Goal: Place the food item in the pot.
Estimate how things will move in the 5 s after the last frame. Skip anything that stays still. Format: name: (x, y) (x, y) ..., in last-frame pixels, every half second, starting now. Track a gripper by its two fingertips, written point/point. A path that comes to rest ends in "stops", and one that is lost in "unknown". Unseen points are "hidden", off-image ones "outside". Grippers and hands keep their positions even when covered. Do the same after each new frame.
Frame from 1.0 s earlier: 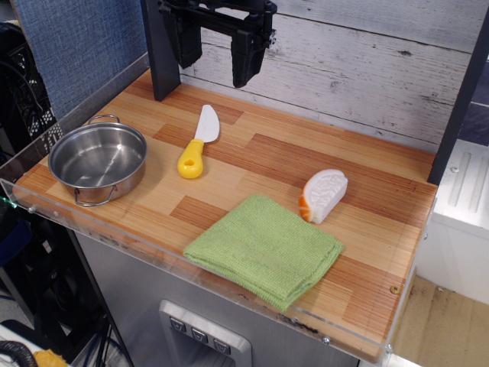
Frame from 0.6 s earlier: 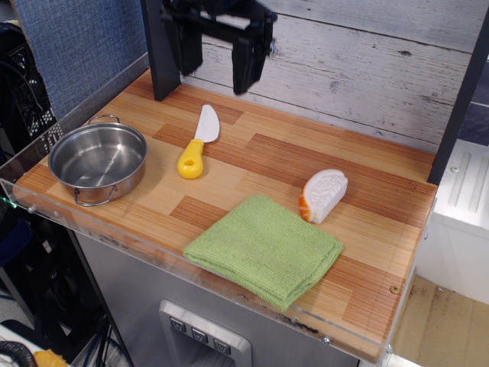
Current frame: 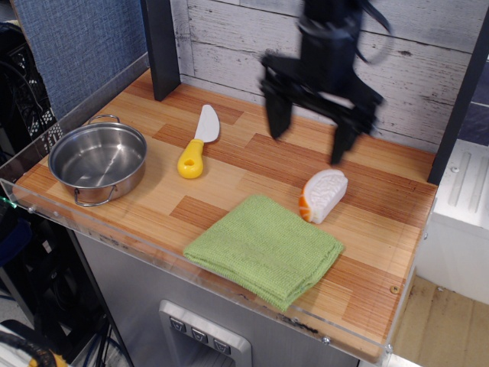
white and orange toy sushi: (323, 196) (321, 195) (312, 191) (298, 180) (235, 115) (143, 132) (83, 147) (80, 156) (89, 167) stops
steel pot: (99, 162) (99, 162) (99, 162) (99, 162) (99, 162) (99, 162) (99, 162) (94, 164) (86, 166) stops
black robot gripper: (277, 138)/(336, 164) (288, 182)/(340, 209) (272, 198)/(319, 225) (269, 196)/(306, 212) (209, 134)/(251, 146) (121, 150)/(158, 161) (60, 164)/(96, 174) (56, 157)/(97, 169) (66, 144)/(116, 158) (140, 89)/(192, 107) (216, 83)/(266, 102)

